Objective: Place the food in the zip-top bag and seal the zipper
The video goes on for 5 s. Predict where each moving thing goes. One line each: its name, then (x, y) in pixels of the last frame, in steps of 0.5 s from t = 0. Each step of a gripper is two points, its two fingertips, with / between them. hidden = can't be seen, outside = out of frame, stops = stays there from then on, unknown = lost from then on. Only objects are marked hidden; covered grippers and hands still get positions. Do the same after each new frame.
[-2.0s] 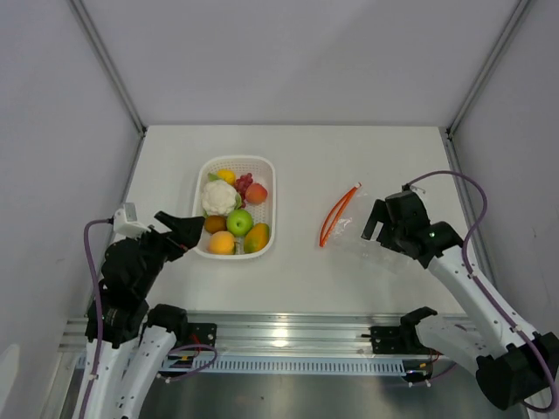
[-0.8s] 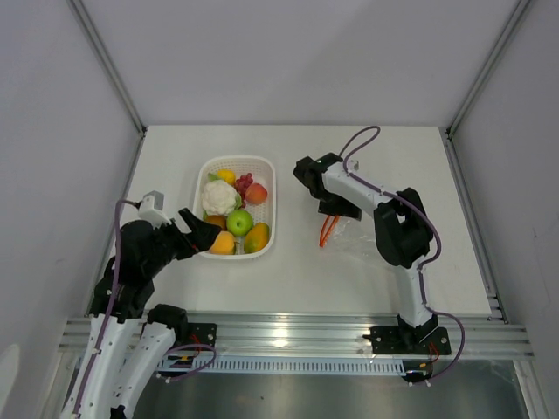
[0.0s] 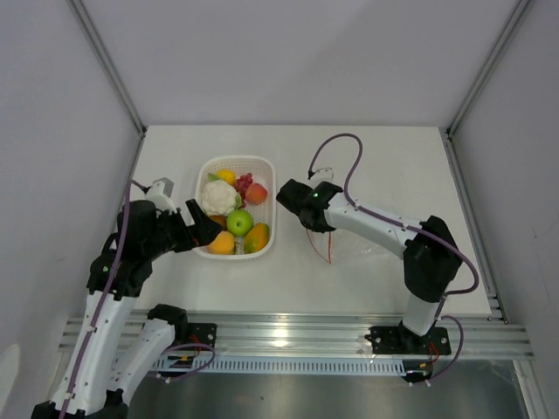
clear zip-top bag with orange zipper: (361, 229) (357, 225) (353, 217) (352, 214) (353, 212) (351, 212) (350, 212) (345, 212) (337, 216) (330, 218) (328, 217)
green apple: (239, 222) (239, 222) (239, 222) (239, 222) (240, 222) (240, 220) (240, 219) (262, 201) (295, 197) (304, 210) (308, 219)
robot's left gripper: (194, 233)/(221, 226) (206, 225)/(230, 215) (213, 215)/(238, 204) (226, 216)/(251, 208) (228, 222)/(253, 216) (229, 222)/(251, 217) (229, 220)/(251, 215) (253, 201)/(276, 198) (291, 197)/(308, 192) (292, 210)/(311, 205) (284, 209)/(310, 206)
robot's right gripper: (333, 223)/(333, 223) (335, 222)/(335, 222) (335, 211)/(335, 211) (341, 208)/(341, 208) (340, 207)/(340, 207) (338, 209)/(338, 209) (337, 208)/(337, 208) (334, 205)/(334, 205) (320, 212)/(320, 212) (320, 206)/(320, 206) (319, 205)/(319, 205)

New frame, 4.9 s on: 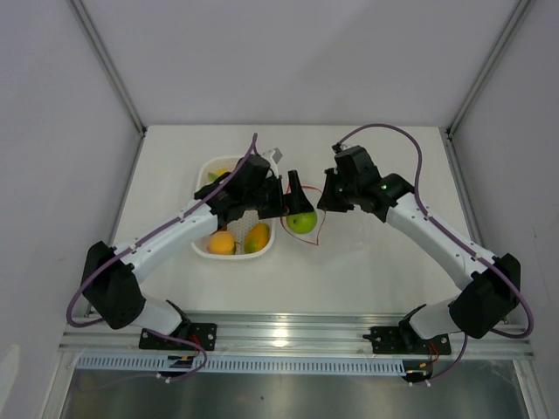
clear zip-top bag with orange zipper: (327, 218) (331, 214) (333, 213) (335, 215) (338, 214) (337, 215) (334, 219) (331, 222) (332, 225) stops
green apple: (301, 219) (328, 221) (343, 222) stops
yellow-green mango: (256, 238) (256, 238) (256, 238) (256, 238) (256, 238) (257, 236) (268, 222) (278, 208) (301, 225) (305, 228) (309, 234)
robot's left gripper: (286, 213)/(312, 209) (267, 197)/(294, 197) (243, 225)/(271, 224) (237, 228)/(260, 226) (242, 235)/(265, 234) (246, 243)/(266, 242) (241, 223)/(261, 221) (268, 212)/(284, 214) (295, 231)/(310, 226) (297, 238)/(312, 228) (295, 239)/(316, 221)
robot's right gripper: (319, 205)/(319, 205) (322, 203)/(322, 203) (332, 204)/(332, 204) (337, 210)/(337, 210) (338, 208)/(338, 208) (338, 210)/(338, 210) (337, 210)/(337, 210) (329, 215)/(329, 215) (324, 218)/(324, 218) (322, 219)/(322, 219) (320, 220)/(320, 220)

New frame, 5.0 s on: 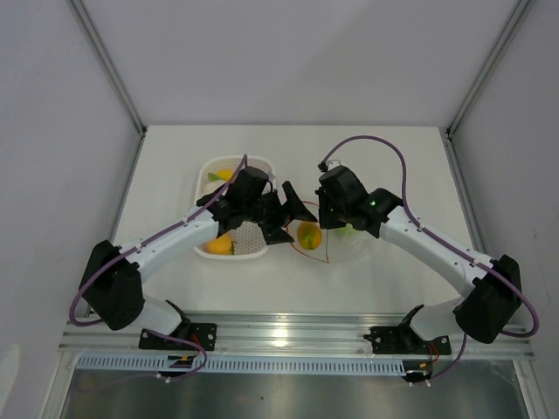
clear zip-top bag with orange zipper: (333, 230) (334, 227) (339, 224) (341, 224) (343, 224) stops
green apple: (345, 225) (347, 227) (352, 225) (354, 225) (356, 225) stops
yellow-green mango: (309, 234) (333, 230) (338, 229) (341, 229) (344, 230) stops
robot's left gripper: (294, 239)/(315, 221) (278, 224)/(301, 212) (233, 198)/(260, 183) (238, 206)/(260, 187) (250, 204)/(267, 182) (251, 205)/(268, 183) (252, 186)/(273, 165) (247, 193)/(266, 174) (248, 199)/(266, 181) (245, 203)/(263, 185) (248, 202)/(260, 190)
robot's right gripper: (320, 220)/(320, 220) (325, 217)/(325, 217) (334, 214)/(334, 214) (337, 214)/(337, 214) (339, 216)/(339, 216) stops

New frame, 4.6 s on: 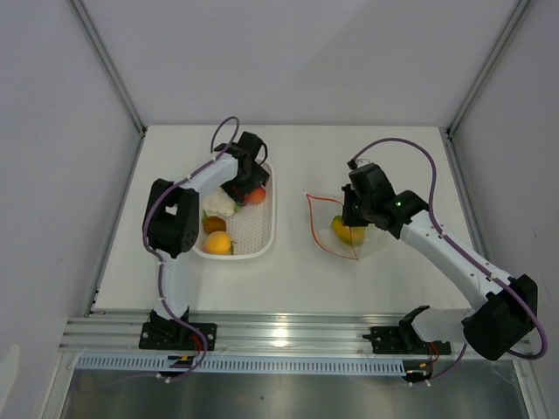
clear zip-top bag with orange zipper: (347, 226) (347, 227) (345, 228) (338, 233) (333, 237) (329, 239) (328, 240) (332, 241) (335, 244) stops
green apple: (359, 225) (359, 225) (358, 226) (356, 230) (353, 233) (350, 235) (351, 237) (354, 237) stops
yellow-green mango: (348, 230) (348, 231) (347, 232) (340, 237) (335, 242) (332, 247) (333, 250) (339, 250) stops
red-orange peach: (255, 194) (260, 189) (269, 190) (300, 216) (310, 232) (309, 244) (316, 254) (322, 254) stops
robot's left gripper: (245, 203)/(262, 187) (248, 202)/(261, 190) (258, 197)/(274, 186) (289, 222)/(303, 217) (302, 239)/(316, 234) (293, 245)/(314, 239) (270, 227)/(296, 222) (209, 240)/(238, 226) (203, 249)/(231, 236) (205, 249)/(232, 237) (211, 250)/(235, 239)
robot's right gripper: (343, 218)/(343, 218) (343, 218)/(343, 218) (347, 220)/(347, 220) (336, 224)/(336, 224) (320, 232)/(320, 232) (316, 231)/(316, 231) (317, 230)/(317, 230) (324, 232)/(324, 232) stops

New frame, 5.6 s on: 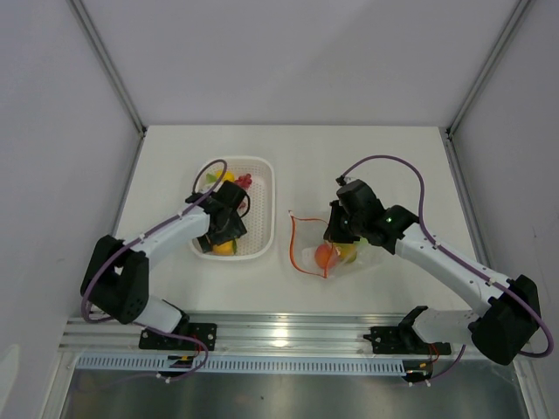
green apple: (356, 237) (356, 237) (355, 237) (353, 245) (354, 248) (355, 246) (357, 245) (361, 242) stops
yellow-green mango: (343, 251) (343, 251) (340, 251) (335, 258) (337, 265) (341, 265) (345, 265) (352, 265) stops
red-orange peach: (326, 256) (326, 256) (321, 257) (313, 257) (314, 257) (318, 257) (321, 258) (327, 262) stops
orange with green leaf: (224, 244) (242, 218) (295, 230) (305, 239) (314, 237) (320, 233) (321, 234) (325, 238) stops
brown kiwi: hidden hidden hidden hidden hidden hidden (214, 227) (214, 227) (214, 227) (214, 227) (225, 225)
robot's left gripper: (212, 248)/(236, 237) (231, 221)/(253, 212) (289, 233)/(305, 232) (297, 243)/(314, 239) (295, 235)/(316, 234) (266, 222)/(291, 221) (214, 217)/(243, 206) (206, 230)/(232, 217) (204, 234)/(226, 223) (208, 233)/(223, 225) (210, 235)/(226, 226)

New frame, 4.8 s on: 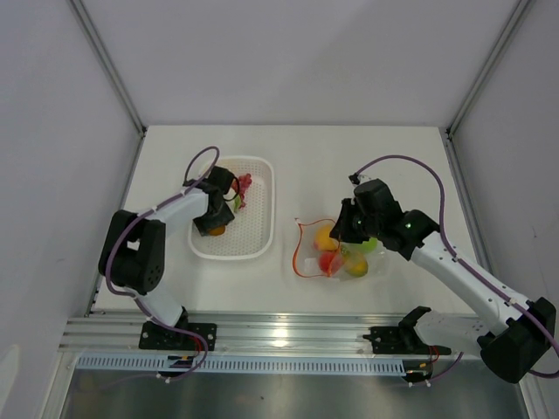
brown kiwi: (214, 227) (245, 220) (284, 230) (308, 244) (302, 258) (302, 258) (305, 255) (307, 254) (310, 255) stops
robot's left gripper: (208, 233)/(223, 224) (228, 226)/(245, 218) (280, 234)/(294, 231) (300, 247)/(317, 245) (294, 238)/(315, 238) (230, 196)/(258, 186) (211, 203)/(235, 187) (209, 207)/(230, 189) (209, 206)/(229, 189) (215, 205)/(226, 196) (220, 201)/(222, 200)

